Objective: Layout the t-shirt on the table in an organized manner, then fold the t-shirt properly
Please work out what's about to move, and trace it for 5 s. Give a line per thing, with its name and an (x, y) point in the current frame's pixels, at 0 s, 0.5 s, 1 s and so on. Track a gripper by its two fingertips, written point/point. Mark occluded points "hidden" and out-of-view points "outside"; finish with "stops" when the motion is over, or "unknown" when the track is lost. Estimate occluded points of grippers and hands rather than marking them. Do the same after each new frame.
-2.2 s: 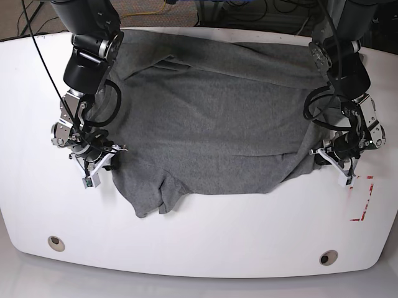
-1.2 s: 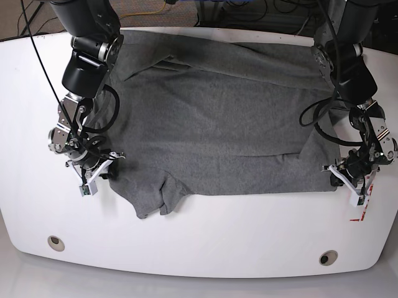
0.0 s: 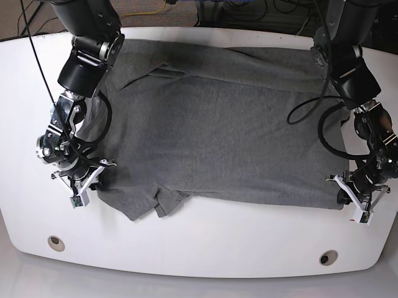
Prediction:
grey t-shirt: (217, 124) (218, 122) (220, 117) (220, 107) (220, 96) (219, 94) (218, 92) stops
robot's left gripper: (341, 205)/(341, 204) (353, 203)/(352, 202) (360, 194)/(360, 194) (358, 171)/(357, 171) (353, 142)/(353, 141) (359, 130)/(358, 130) (360, 123)/(359, 123) (358, 114)/(358, 114) (369, 115)/(347, 105) (375, 122)/(352, 112) (377, 131)/(354, 120)
robot's right gripper: (101, 188)/(98, 189) (98, 181)/(94, 181) (95, 169)/(92, 169) (97, 155)/(93, 156) (105, 130)/(101, 131) (106, 121)/(102, 122) (107, 112)/(103, 113) (114, 104)/(97, 109) (118, 114)/(88, 122) (125, 143)/(96, 150) (139, 152)/(112, 156)

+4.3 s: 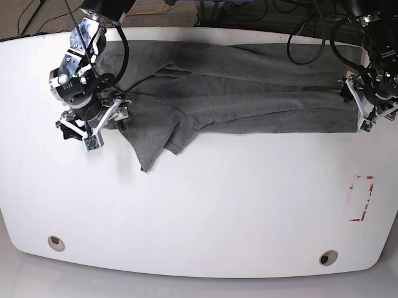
robot's left gripper: (371, 117)/(348, 106) (376, 128)/(353, 118) (377, 131)/(354, 121) (377, 131)/(354, 121) (377, 131)/(354, 121) (376, 131)/(352, 120) (370, 129)/(347, 119) stops
robot's right gripper: (121, 134)/(91, 142) (133, 152)/(105, 158) (147, 147)/(121, 151) (166, 150)/(140, 154) (157, 150)/(154, 151) (172, 158)/(170, 158) (180, 141)/(179, 142) (188, 98)/(186, 100) (189, 77)/(182, 87) (187, 62)/(175, 82) (190, 76)/(174, 96)

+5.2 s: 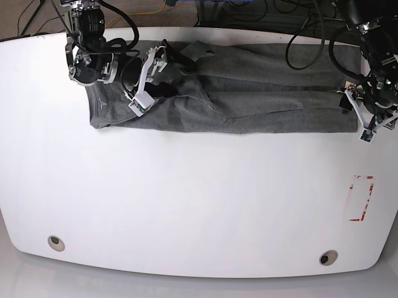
grey t-shirt: (221, 88) (221, 88) (221, 88) (223, 89) (222, 91) (216, 98) (210, 105) (205, 112) (203, 115) stops
robot's left gripper: (369, 126)/(346, 117) (372, 123)/(349, 114) (372, 123)/(349, 115) (372, 123)/(349, 114) (370, 104)/(360, 101) (354, 93)/(352, 92) (340, 105)/(338, 104) (329, 116)/(327, 115) (348, 122)/(343, 120) (372, 121)/(350, 124) (353, 117)/(333, 119)
robot's right gripper: (195, 73)/(178, 92) (184, 64)/(177, 72) (184, 64)/(176, 71) (176, 80)/(168, 88) (151, 95)/(141, 102) (156, 100)/(146, 106) (145, 109)/(141, 110) (128, 122)/(125, 124) (126, 126)/(122, 128) stops

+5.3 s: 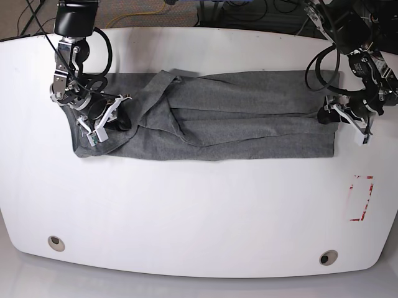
grey t-shirt: (203, 116) (203, 116) (203, 118) (193, 118) (182, 119) (171, 119) stops
robot's left gripper: (341, 123)/(321, 123) (327, 122)/(324, 122) (330, 135)/(328, 134) (293, 130)/(290, 129) (268, 141)/(265, 139) (231, 143)/(228, 140) (228, 140)/(225, 138) (214, 136)/(211, 133) (210, 146)/(198, 135) (197, 152)/(184, 136) (253, 138)/(244, 131)
robot's right gripper: (128, 127)/(124, 128) (132, 128)/(128, 129) (132, 128)/(129, 129) (133, 128)/(129, 129) (133, 128)/(129, 129) (135, 128)/(131, 129) stops

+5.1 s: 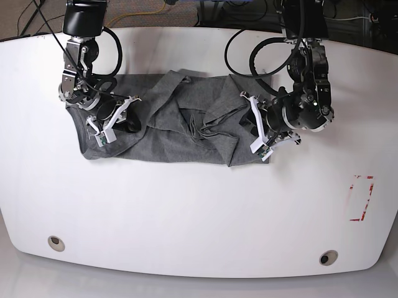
robot's left gripper: (251, 135)/(242, 128) (237, 119)/(229, 111) (209, 106)/(204, 95) (185, 114)/(180, 102) (245, 133)/(237, 125) (246, 132)/(242, 127) (228, 146)/(223, 141) (219, 162)/(215, 157) (213, 179)/(208, 174) (236, 156)/(231, 151) (212, 157)/(208, 153)

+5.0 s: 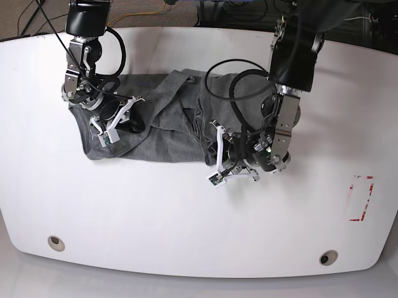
robot's left gripper: (212, 157)/(208, 153) (186, 175)/(182, 171) (199, 191)/(194, 185) (264, 141)/(259, 137) (261, 128)/(256, 125) (260, 132)/(255, 129) (265, 131)/(261, 128) stops
robot's right gripper: (141, 128)/(138, 129) (141, 128)/(138, 129) (141, 129)/(138, 130) (141, 131)/(138, 132) (141, 131)/(138, 132) (138, 136)/(113, 144) (87, 153)/(59, 151) (81, 133)/(60, 125) (92, 129)/(72, 121) (111, 133)/(93, 128) (124, 138)/(108, 136)

